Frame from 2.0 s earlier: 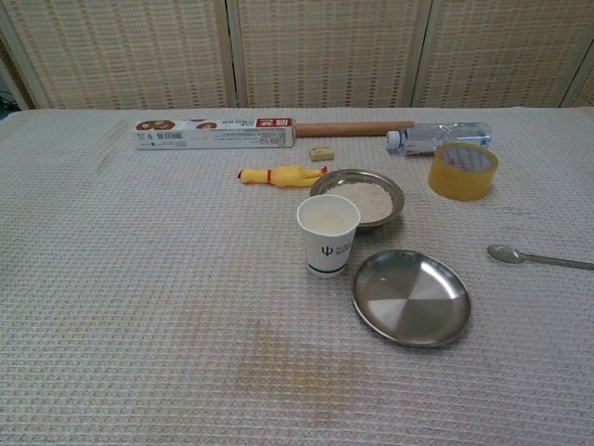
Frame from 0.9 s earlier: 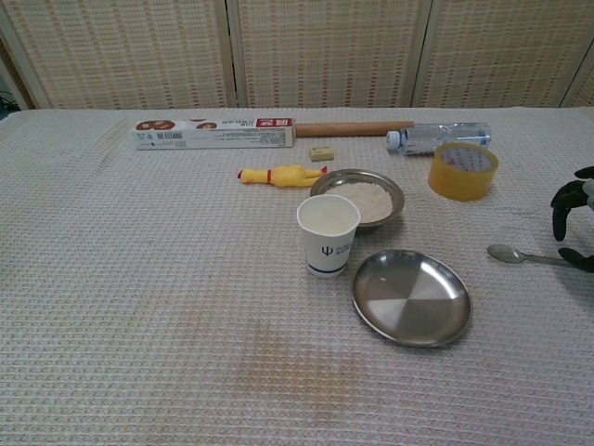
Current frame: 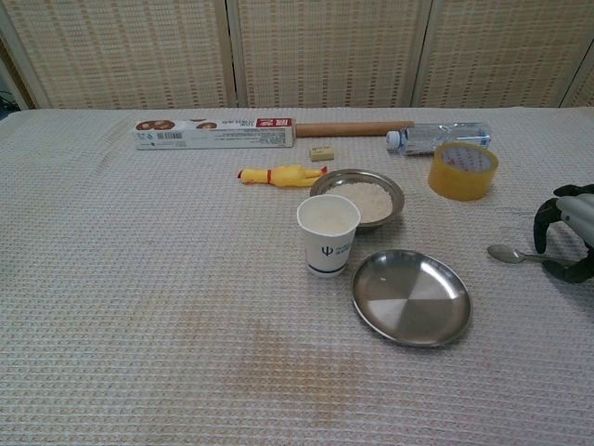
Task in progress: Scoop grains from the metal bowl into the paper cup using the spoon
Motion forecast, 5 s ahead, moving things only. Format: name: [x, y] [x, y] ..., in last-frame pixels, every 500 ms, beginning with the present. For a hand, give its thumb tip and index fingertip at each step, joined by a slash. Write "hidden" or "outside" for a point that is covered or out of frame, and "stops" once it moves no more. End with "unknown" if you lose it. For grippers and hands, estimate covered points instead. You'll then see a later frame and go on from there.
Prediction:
metal spoon: [540, 258] [540, 258] [542, 259] [544, 256] [544, 254] [544, 238] [519, 186] [422, 146] [397, 165] [383, 183] [378, 194]
five-fingered robot hand: [544, 264]/[540, 252] [536, 266]/[532, 254] [536, 266]/[534, 256] [536, 263]/[536, 252] [538, 262]/[538, 250] [538, 244]/[538, 233] [513, 192]/[513, 181] [427, 151]/[424, 140] [404, 167]/[399, 158] [387, 185]/[381, 177] [379, 199]/[374, 190]

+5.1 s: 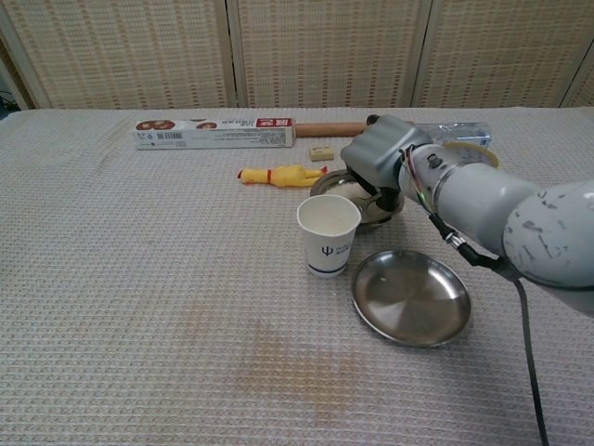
metal spoon: [377, 196] [388, 189] [395, 194] [392, 183] [369, 185] [370, 186] [359, 183] [347, 178] [366, 158] [414, 186] [436, 263]
five-fingered robot hand: [378, 202]/[373, 192] [385, 195]/[383, 187] [391, 199]/[391, 190] [388, 187]/[388, 180] [366, 191]/[364, 182] [371, 191]/[366, 181] [365, 187]/[356, 177] [355, 187]/[345, 177] [369, 165]/[361, 154] [407, 195]/[404, 183] [431, 269]/[427, 258]

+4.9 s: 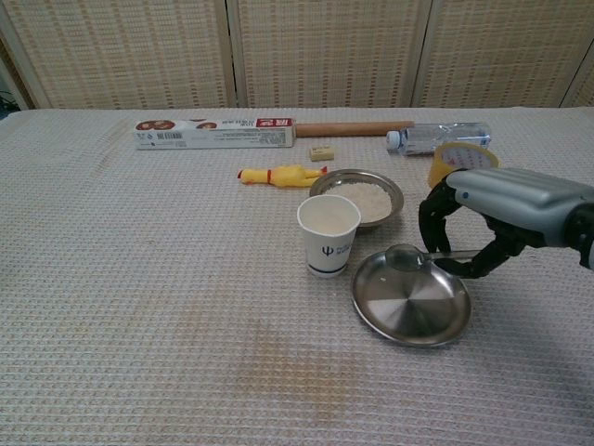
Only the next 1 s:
metal spoon: [442, 256] [415, 292] [414, 292]
five-fingered robot hand: [435, 262]/[432, 251] [414, 298]/[408, 287] [450, 265]/[426, 216]

